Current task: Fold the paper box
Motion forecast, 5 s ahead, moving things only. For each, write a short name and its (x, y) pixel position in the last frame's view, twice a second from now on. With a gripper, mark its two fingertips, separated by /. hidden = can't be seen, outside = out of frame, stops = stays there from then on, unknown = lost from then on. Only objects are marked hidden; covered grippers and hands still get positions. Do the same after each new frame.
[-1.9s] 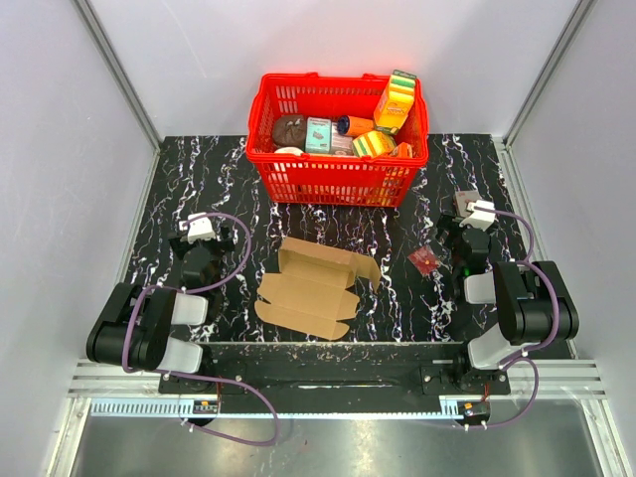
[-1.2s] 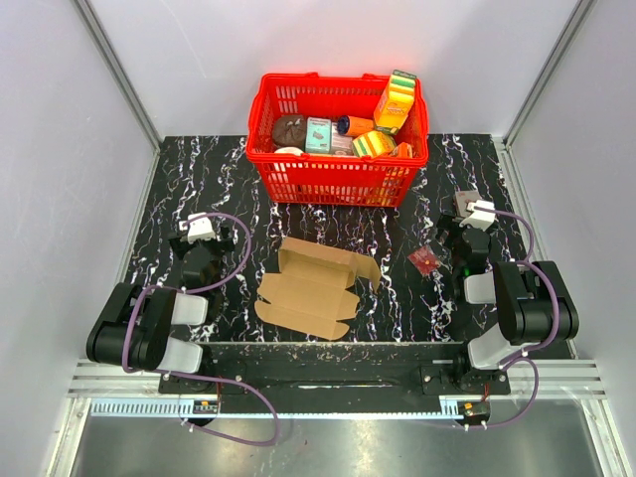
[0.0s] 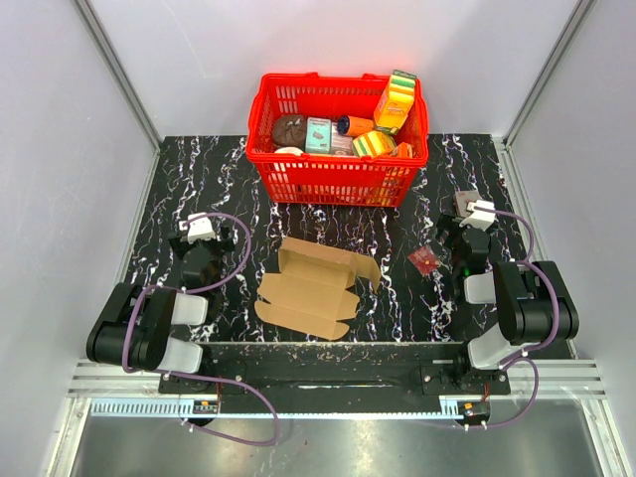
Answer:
left gripper: (177, 241)/(226, 235) (177, 241)/(226, 235) (174, 239)/(225, 233) (189, 190)/(235, 197) (281, 209)/(305, 219) (292, 226)/(310, 236) (319, 252)/(329, 262) (331, 279)/(336, 287) (336, 281)/(339, 288) (321, 259)/(326, 265) (305, 252)/(311, 257)
right gripper: (440, 228)/(481, 225) (440, 228)/(481, 225) (447, 223)/(487, 219) (437, 213)/(464, 192) (387, 239)/(402, 212) (377, 258)/(388, 230) (377, 271)/(384, 245) (378, 272)/(384, 247) (384, 268)/(388, 241) (381, 270)/(384, 244) (369, 279)/(371, 255)

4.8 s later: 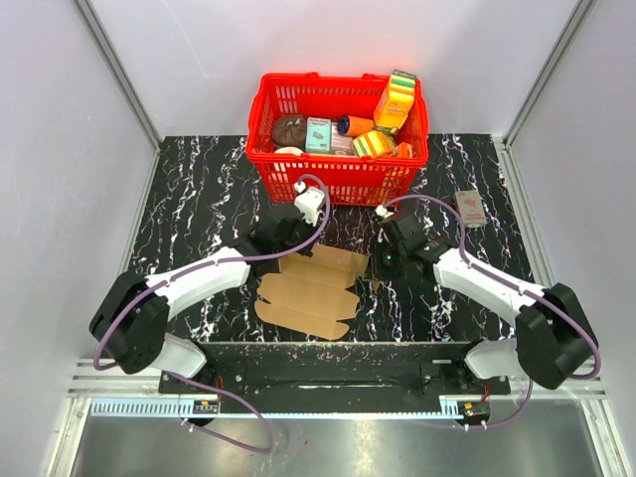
left gripper: (306, 250)/(312, 255) (302, 255)/(308, 260) (299, 260)/(305, 265) (296, 263)/(302, 268) (294, 267)/(300, 272) (292, 270)/(298, 275) (291, 271)/(297, 276) (290, 273)/(296, 278) stops
right gripper: (371, 278)/(373, 254) (366, 279)/(368, 257) (361, 281)/(363, 259) (354, 282)/(356, 261) (344, 283)/(349, 261) (344, 281)/(350, 260) (354, 277)/(357, 255) (359, 273)/(360, 251) (349, 270)/(352, 251) (353, 263)/(355, 242) (361, 261)/(360, 240)

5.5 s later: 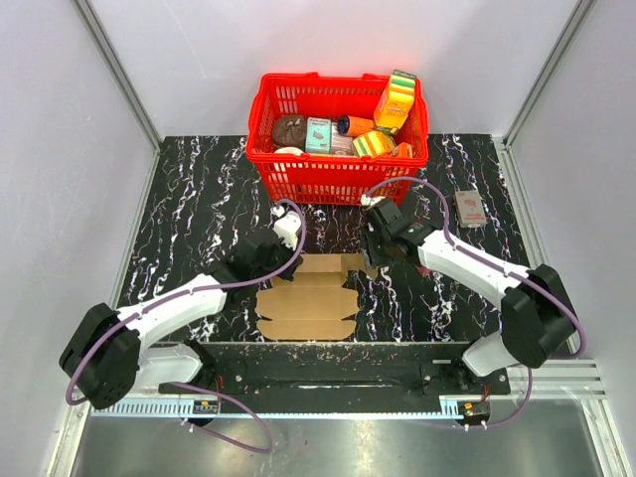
left gripper: (287, 275)/(293, 280) (287, 275)/(293, 280) (295, 270)/(301, 275) (320, 277)/(325, 283) (340, 302)/(343, 309) (346, 299)/(349, 306) (346, 299)/(349, 306) (348, 296)/(351, 303) (352, 292)/(355, 299) (352, 292)/(355, 299) (346, 288)/(349, 295)
right gripper: (368, 267)/(364, 248) (372, 268)/(368, 253) (371, 268)/(367, 253) (371, 268)/(367, 253) (371, 269)/(367, 254) (371, 269)/(367, 254) (371, 269)/(367, 254) (371, 270)/(367, 255) (371, 275)/(367, 259) (371, 278)/(367, 262) (370, 281)/(367, 264)

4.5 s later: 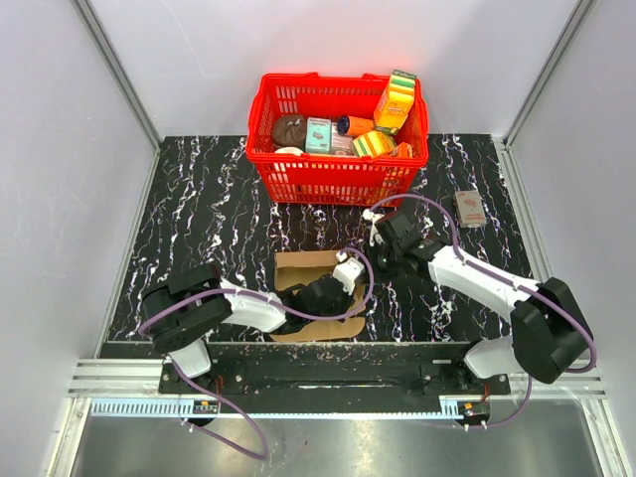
left gripper: (352, 292)/(355, 299) (346, 287)/(349, 295) (327, 287)/(331, 294) (308, 287)/(313, 294) (295, 289)/(301, 295) (292, 293)/(298, 298) stops
right gripper: (371, 278)/(367, 262) (370, 281)/(367, 264) (369, 282)/(366, 264) (367, 282)/(365, 264) (361, 283)/(359, 265) (346, 285)/(347, 266) (333, 284)/(339, 265) (322, 285)/(331, 265) (324, 284)/(333, 263) (352, 284)/(352, 264) (356, 284)/(353, 266)

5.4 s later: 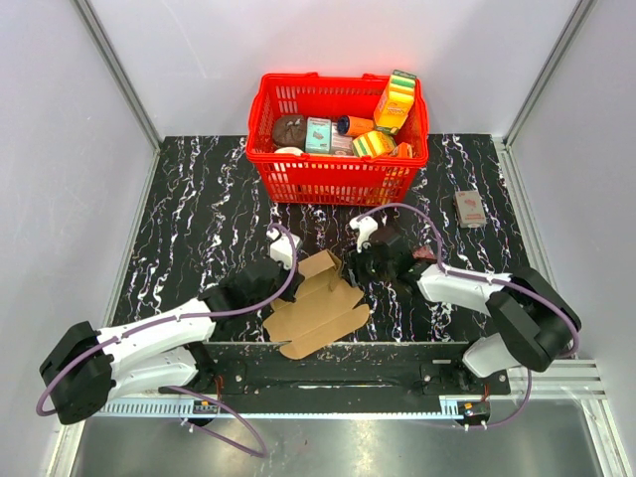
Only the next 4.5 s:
brown cardboard box: (310, 302) (309, 301) (308, 300) (307, 298) (307, 296) (306, 294) (302, 293) stops
left gripper: (289, 296)/(295, 302) (289, 296)/(295, 301) (290, 296)/(296, 302) (291, 296)/(297, 302) (292, 297)/(298, 303) (293, 298)/(299, 304) (294, 299)/(300, 305) (302, 262)/(308, 268) (291, 268)/(297, 274) (279, 277)/(285, 282)
right gripper: (350, 284)/(346, 267) (340, 283)/(336, 269) (334, 280)/(330, 269) (329, 277)/(325, 267) (325, 276)/(321, 266) (320, 274)/(317, 264) (316, 270)/(314, 261) (314, 269)/(312, 260) stops

